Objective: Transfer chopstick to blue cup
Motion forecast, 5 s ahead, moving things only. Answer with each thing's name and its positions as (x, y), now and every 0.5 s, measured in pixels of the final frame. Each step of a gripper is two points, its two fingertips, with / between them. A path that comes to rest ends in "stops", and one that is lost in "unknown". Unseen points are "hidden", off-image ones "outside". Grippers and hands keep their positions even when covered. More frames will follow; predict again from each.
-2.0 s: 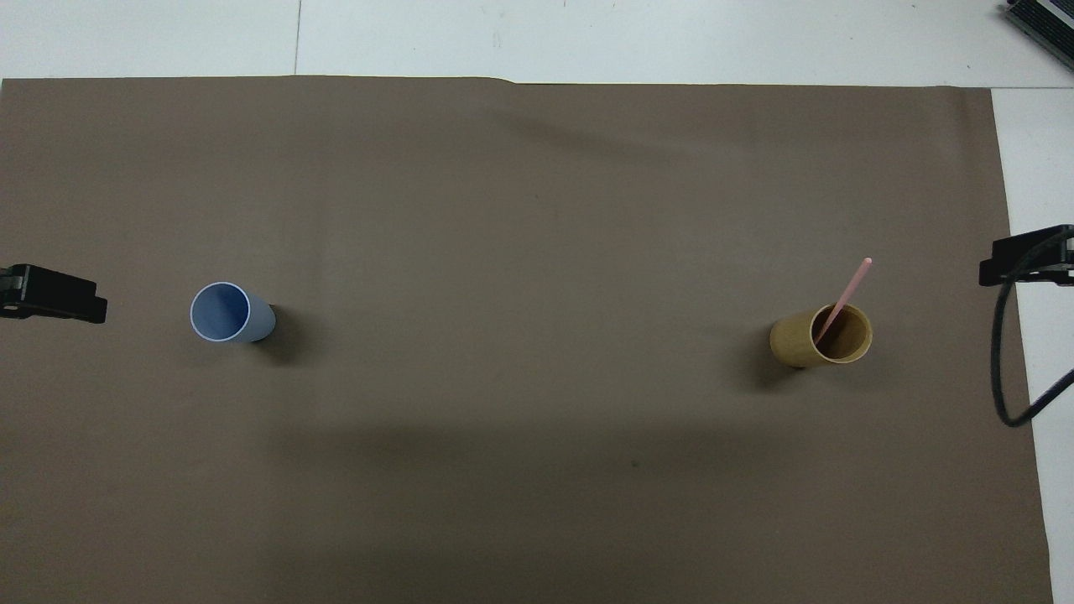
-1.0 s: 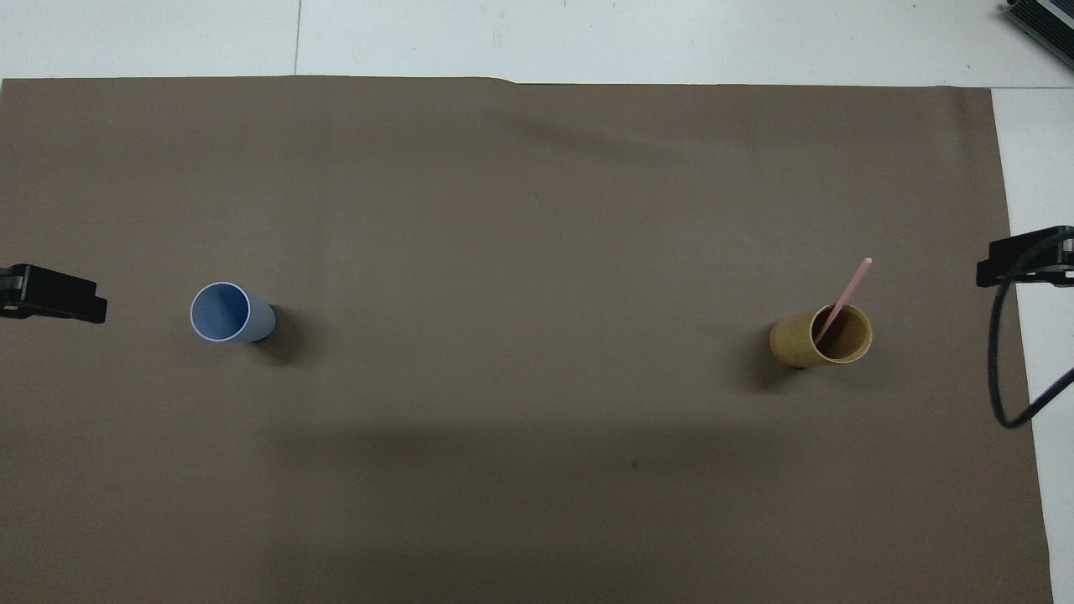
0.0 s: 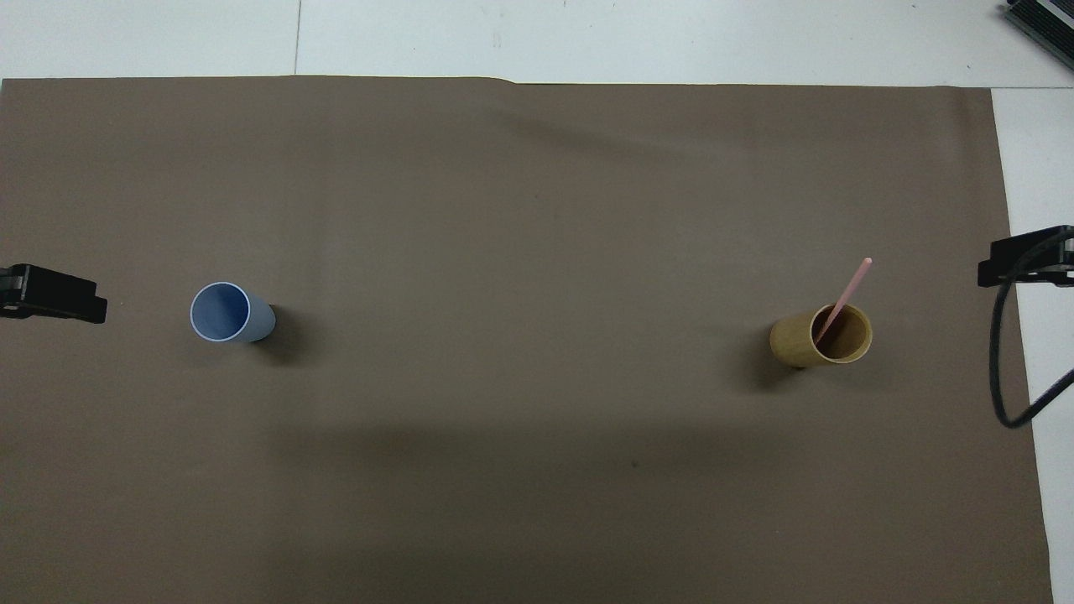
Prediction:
blue cup: (232, 314) (232, 314) (232, 314) (232, 314) (232, 314) (232, 314) (232, 314) (232, 314) (230, 315) (235, 317) (347, 326)
robot's left gripper: (93, 310)/outside (98, 310)/outside (93, 310)/outside (144, 303)/(55, 304) (196, 311)/(121, 309) (220, 318)/(153, 313) (212, 318)/(161, 312) (199, 313)/(181, 311) (194, 310)/(190, 310) (197, 309)/(193, 309) (306, 315)/(303, 315)

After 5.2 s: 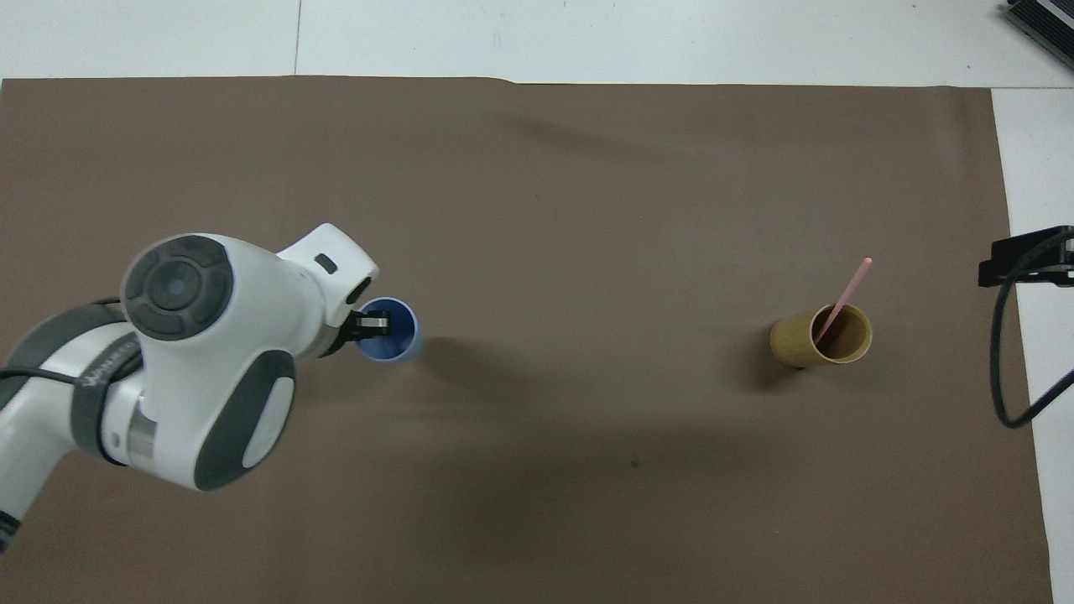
blue cup: (388, 329) (473, 357) (483, 354) stops
robot's left gripper: (360, 329)/(356, 329) (449, 359)/(445, 359) (457, 352)/(453, 353) (457, 352)/(453, 352) (462, 350)/(459, 351) (462, 350)/(459, 351) (464, 350)/(456, 351) (467, 347)/(449, 349) (453, 325)/(423, 328) (327, 308)/(286, 310) (243, 297)/(154, 302)
robot's right gripper: outside/(999, 273) outside/(999, 273) outside/(999, 273) outside/(1003, 275) outside/(1005, 275) outside/(1005, 275) outside/(1005, 275) outside/(1005, 275) outside/(1005, 275) outside/(1010, 274) outside/(1002, 241)

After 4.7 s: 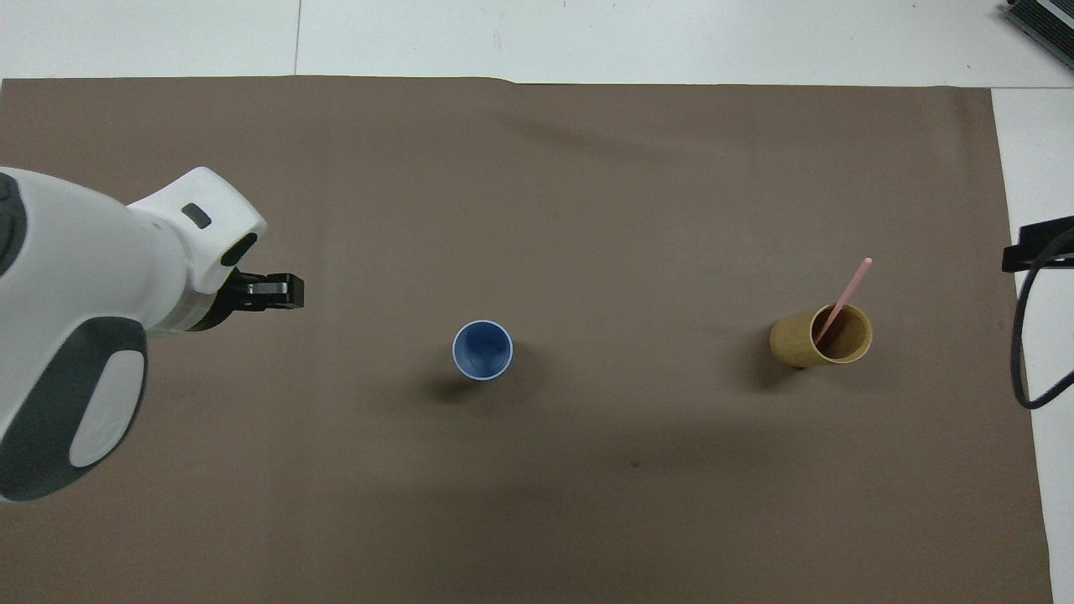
pink chopstick: (839, 309) (839, 309) (839, 309) (839, 309) (839, 309) (836, 309) (837, 309) (860, 311) (890, 313) (816, 296) (660, 304)
robot's left gripper: (286, 297)/(229, 300) (204, 306)/(108, 313) (127, 318)/(21, 317) (119, 321)/(13, 321) (110, 326)/(4, 326) (115, 312)/(7, 309) (126, 312)/(23, 306) (135, 317)/(36, 302) (136, 317)/(37, 302) (130, 316)/(27, 307) (125, 315)/(22, 307)
robot's right gripper: outside/(1023, 260) (1059, 240)/(963, 226) (1001, 235)/(915, 224) (916, 252)/(841, 245) (903, 269)/(838, 263) (873, 272)/(862, 271) (872, 271)/(866, 270) (898, 271)/(891, 270) (952, 275)/(943, 274) (894, 262)/(886, 262) (713, 270)/(705, 269)

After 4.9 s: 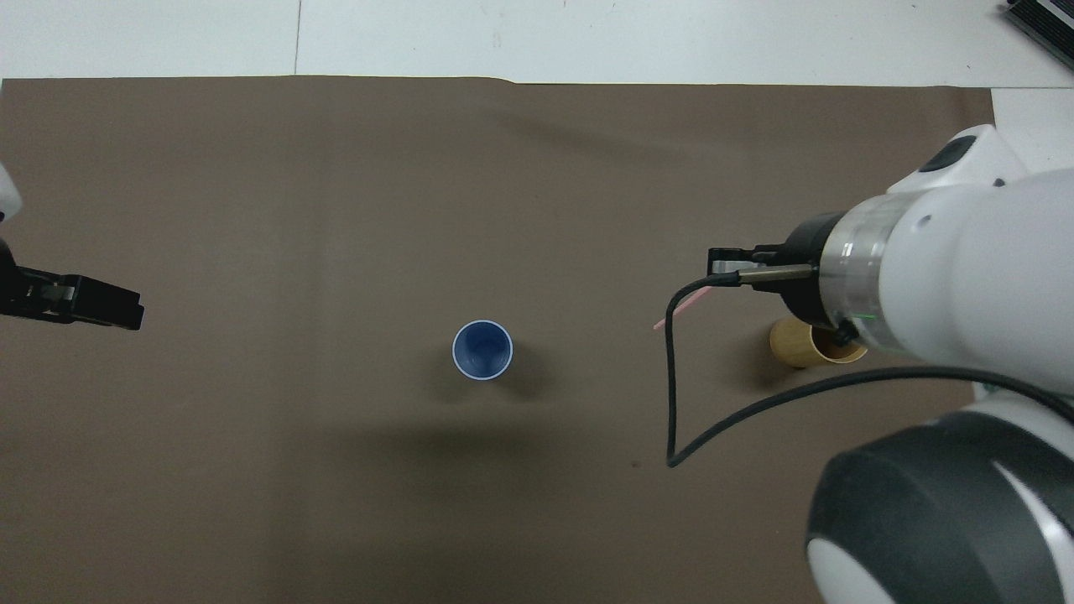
pink chopstick: (700, 294) (548, 332) (485, 347) (483, 345) (482, 344) (482, 344) (482, 341) (483, 342) (485, 343) (494, 332) (498, 325)
robot's right gripper: (756, 262)/(748, 261) (613, 291)/(604, 291) (514, 319)/(506, 319) (509, 313)/(501, 313) (509, 315)/(501, 316) (511, 318)/(503, 319) (506, 317)/(499, 317) (507, 320)/(500, 321) (507, 323)/(501, 323) (522, 323)/(485, 324) (543, 308)/(467, 309)

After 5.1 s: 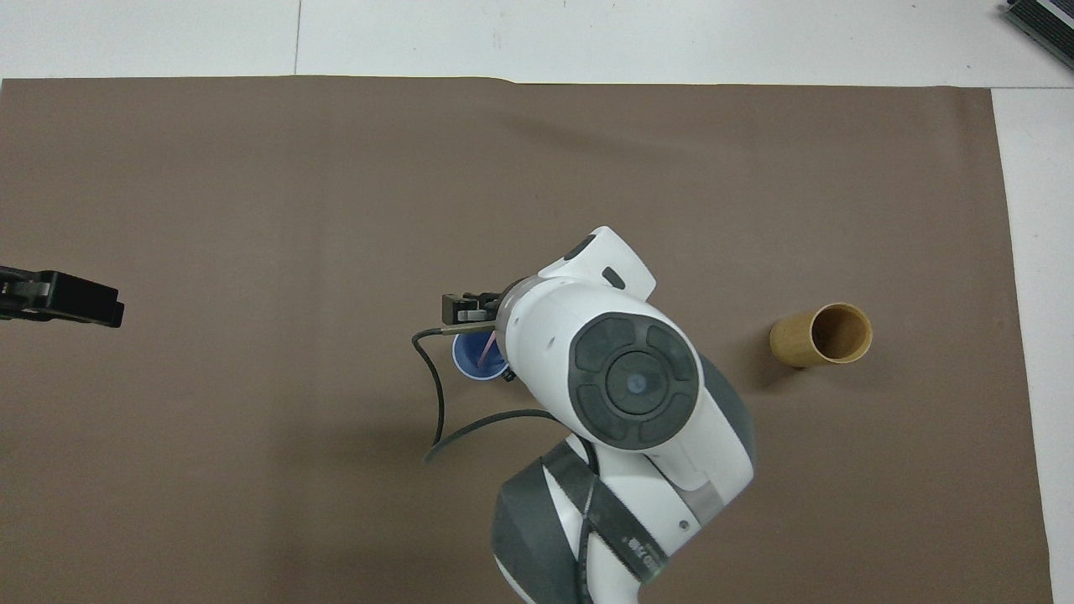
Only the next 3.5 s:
robot's right gripper: (552, 303)/(474, 303) (734, 294)/(647, 276) (942, 269)/(848, 257) (1059, 254)/(960, 246) (1049, 244)/(950, 237) (1027, 274)/(930, 268) stops

